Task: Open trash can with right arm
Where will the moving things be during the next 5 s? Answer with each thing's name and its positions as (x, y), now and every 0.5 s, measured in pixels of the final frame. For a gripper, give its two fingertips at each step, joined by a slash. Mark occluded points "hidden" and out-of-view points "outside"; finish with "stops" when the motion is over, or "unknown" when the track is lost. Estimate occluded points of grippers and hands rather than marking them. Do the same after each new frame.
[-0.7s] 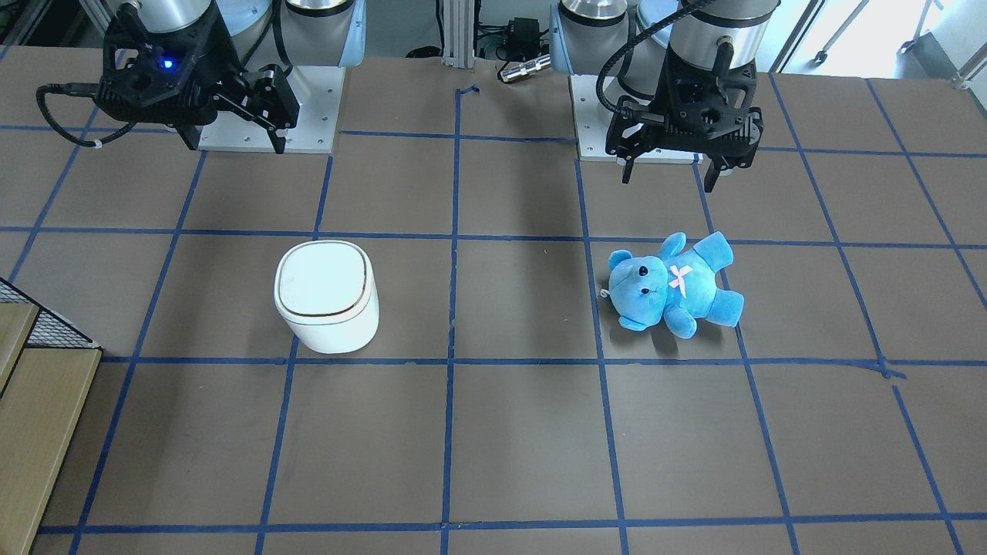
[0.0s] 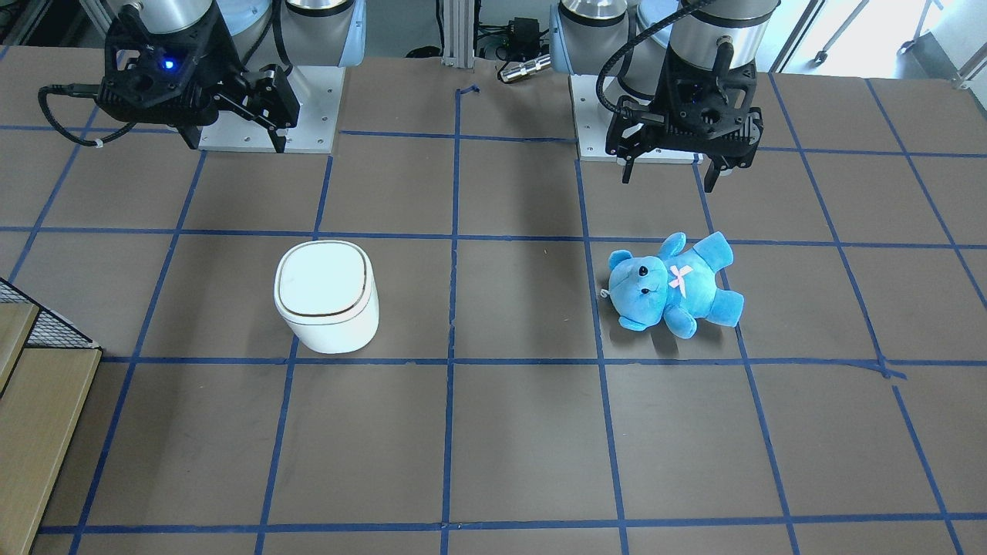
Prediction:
robot's right gripper: (278, 147)/(200, 142) (279, 147)/(200, 142) (279, 147)/(201, 142) (281, 163)/(213, 160) (266, 200)/(245, 199) (275, 237)/(256, 236) (276, 257)/(270, 256) (282, 271)/(281, 271) (286, 272)/(286, 272) (285, 273)/(284, 273) (282, 258)/(246, 255)

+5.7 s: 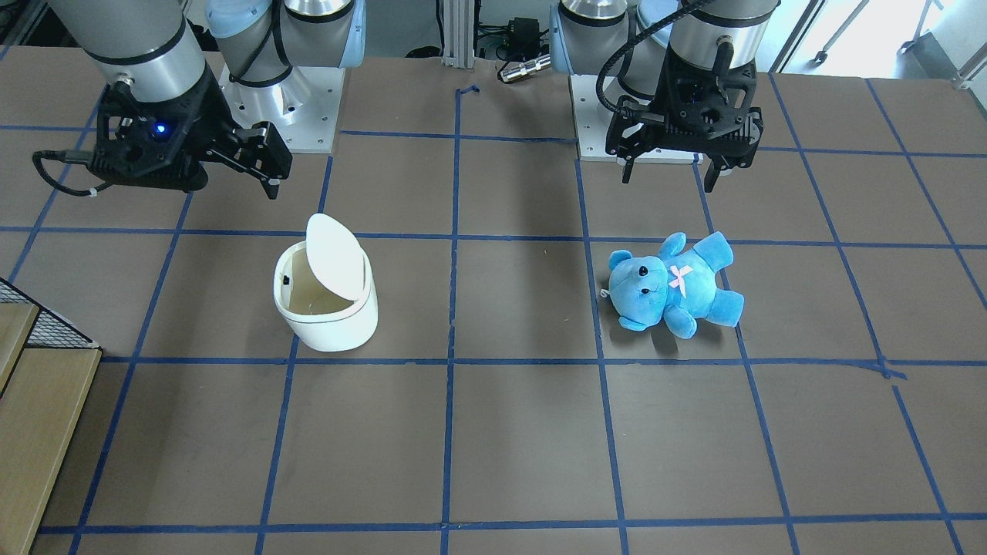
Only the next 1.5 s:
robot's right gripper: (262, 178)/(182, 170) (261, 158)/(180, 152) stops

